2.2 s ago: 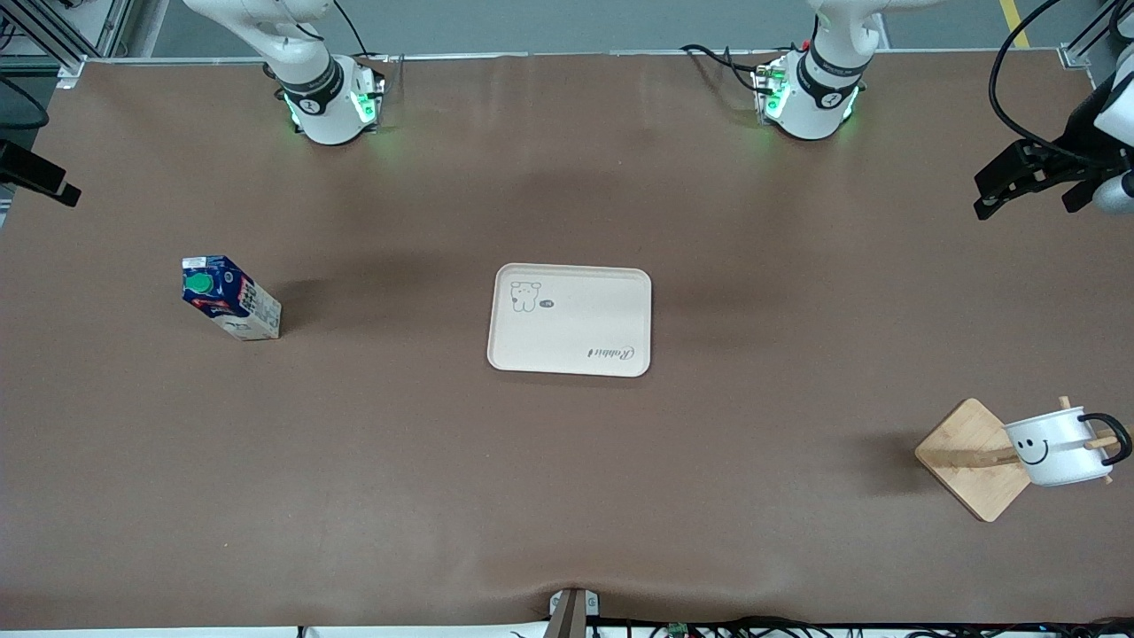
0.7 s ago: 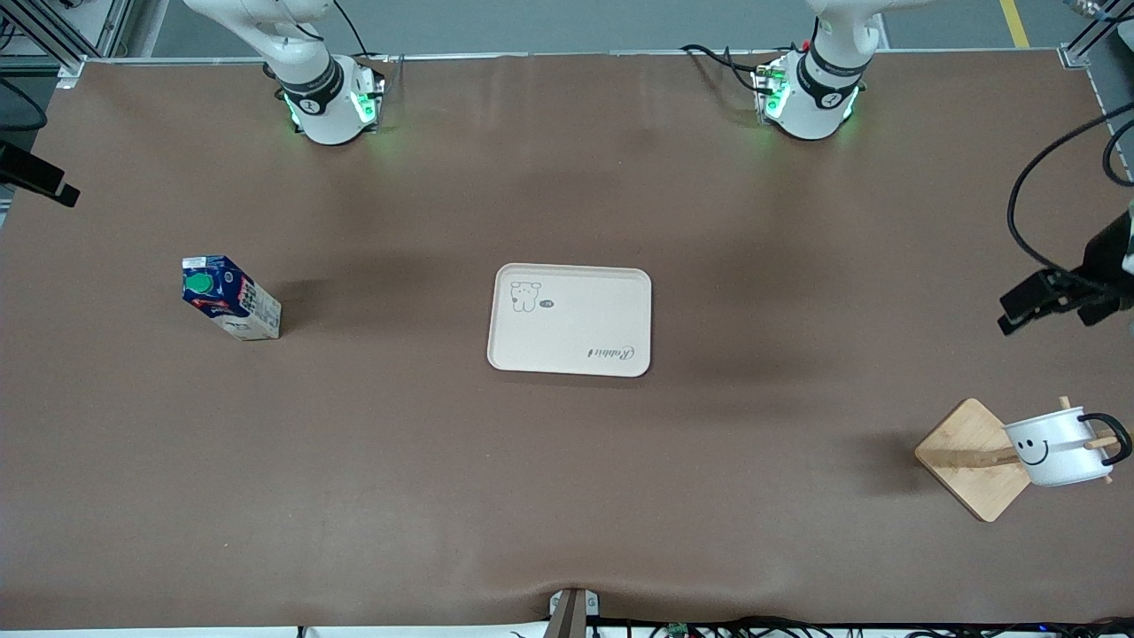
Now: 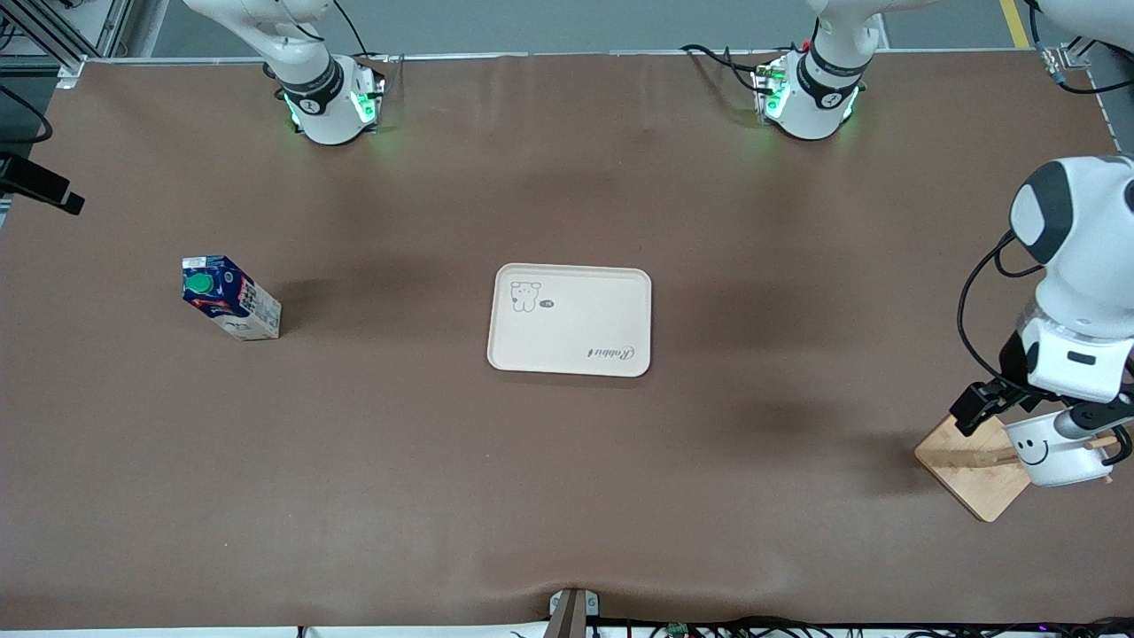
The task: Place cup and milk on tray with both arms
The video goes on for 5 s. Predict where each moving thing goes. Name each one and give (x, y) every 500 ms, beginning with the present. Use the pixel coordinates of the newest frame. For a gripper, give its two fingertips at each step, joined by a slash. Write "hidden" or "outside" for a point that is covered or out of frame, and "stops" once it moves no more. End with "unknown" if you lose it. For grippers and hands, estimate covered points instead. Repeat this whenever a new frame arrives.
white smiley mug: (1060, 447) (1060, 447) (1060, 447) (1064, 452) (1067, 457) (1071, 462) (1073, 468) (1070, 473) (1044, 461) (956, 414) (788, 354)
robot's left gripper: (967, 431)/(1023, 408) (954, 435)/(1005, 407) (976, 440)/(1022, 411) (988, 449)/(1037, 420) (1006, 458)/(1055, 427) (1009, 470)/(1047, 442) (1017, 470)/(1032, 459) (1022, 471)/(1028, 467) (1003, 465)/(1009, 462) (899, 404)/(906, 401) (741, 336)/(748, 335)

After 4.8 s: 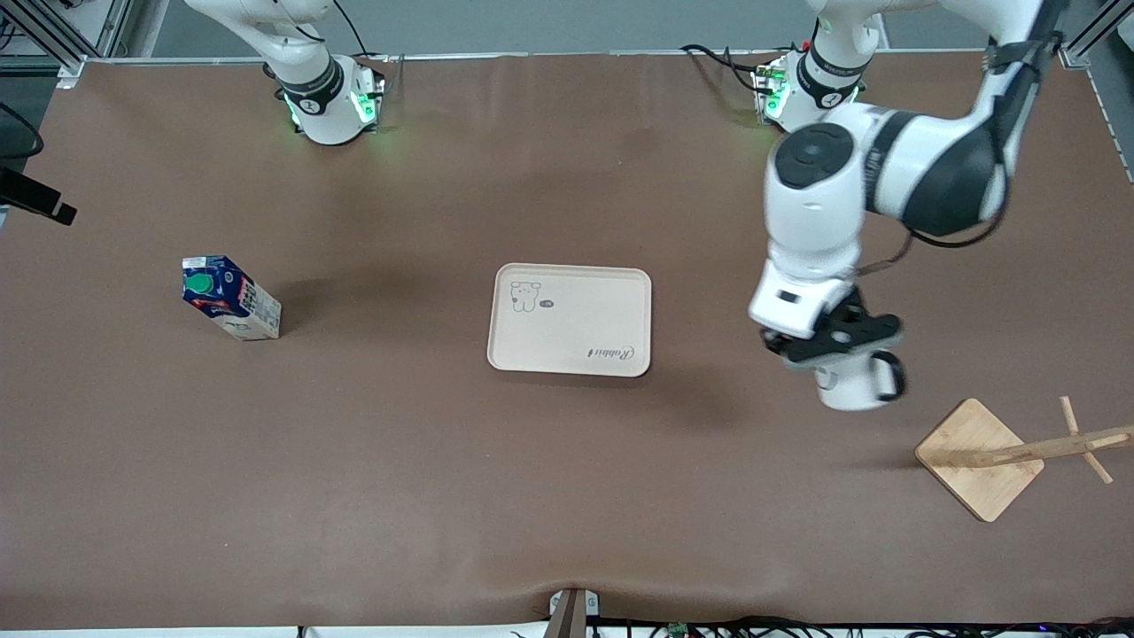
white smiley mug: (858, 376) (681, 321) (605, 305) (599, 307) (620, 308) stops
robot's left gripper: (809, 362)/(817, 360) (651, 304)/(658, 304) (581, 281)/(587, 282) (578, 279)/(584, 281) (600, 279)/(605, 282) (606, 263)/(611, 266) (613, 269)/(617, 270) (605, 272)/(609, 274) (605, 282)/(608, 284) (582, 281)/(608, 293) (669, 294)/(733, 305)
robot's right gripper: (1, 200)/(71, 217) outside/(70, 217) (6, 205)/(76, 222) (34, 232)/(99, 249) (63, 268)/(125, 283) (101, 280)/(160, 290) (155, 280)/(208, 286) (167, 277)/(217, 283) (180, 274)/(229, 280) (188, 276)/(233, 278) (186, 260)/(218, 262)

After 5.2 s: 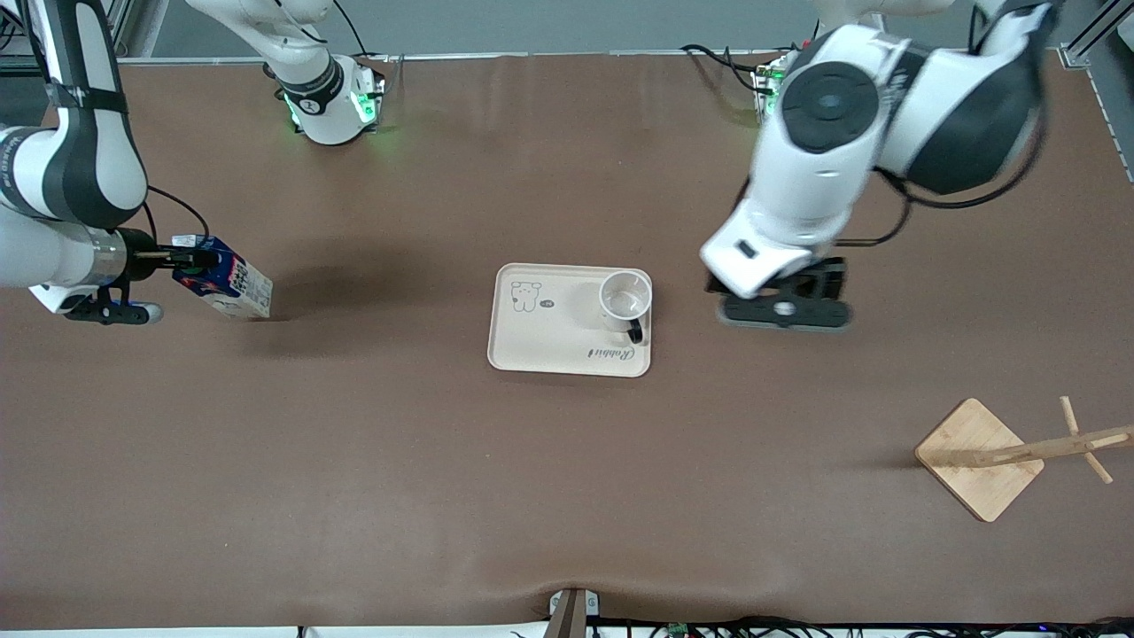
blue and white milk carton: (223, 278) (248, 261) (320, 259) (419, 261) (481, 273) (514, 286) (523, 288) stops
robot's left gripper: (729, 300)/(799, 304) (854, 284)/(930, 274) (877, 251)/(956, 238) (925, 227)/(1007, 219) (940, 227)/(1023, 221) (950, 230)/(1034, 224) (955, 234)/(1038, 228) (954, 232)/(1038, 227) (954, 230)/(1038, 225) (955, 230)/(1038, 225) (942, 221)/(1021, 218)
robot's right gripper: (181, 257)/(213, 259) (201, 244)/(235, 242) (278, 241)/(310, 243) (388, 239)/(422, 243) (465, 252)/(498, 256) (491, 268)/(523, 272) (501, 271)/(533, 274) (504, 268)/(536, 270) (493, 269)/(543, 272) stops

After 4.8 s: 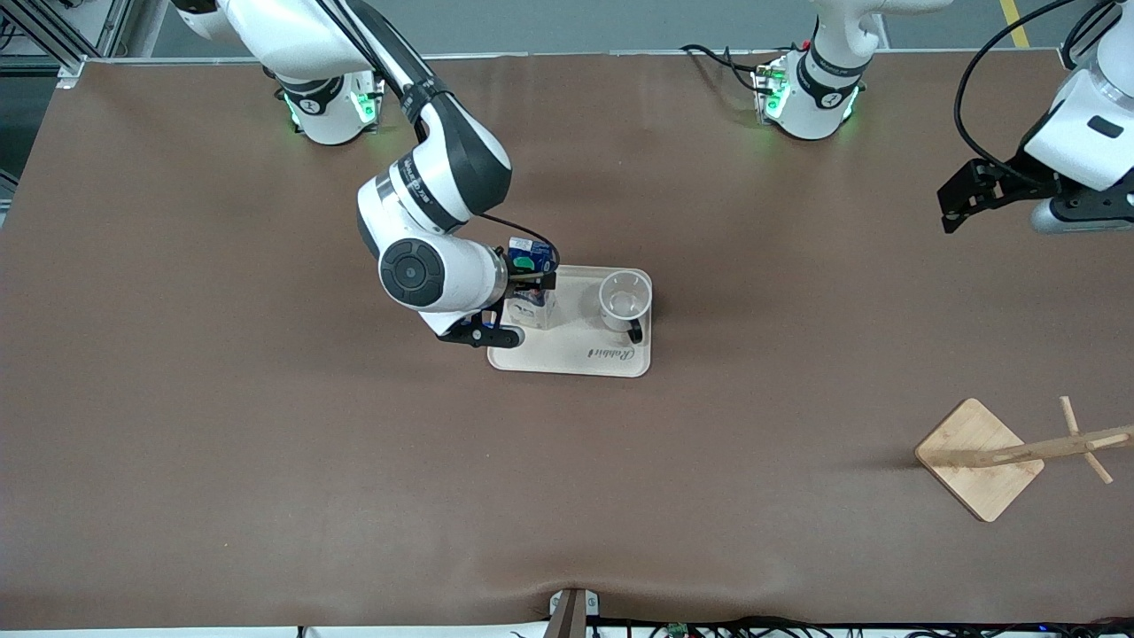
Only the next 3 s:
robot's left gripper: (950, 228)/(1032, 223) (946, 212)/(1025, 210) (963, 210)/(1043, 208) (962, 213)/(1043, 212) (952, 222)/(1034, 226) (967, 221)/(1050, 228) (969, 211)/(1052, 216)
robot's right gripper: (493, 276)/(543, 280) (484, 283)/(537, 287) (390, 281)/(446, 290) (285, 264)/(339, 278) (144, 238)/(208, 259) (53, 233)/(132, 231) (42, 216)/(119, 215)

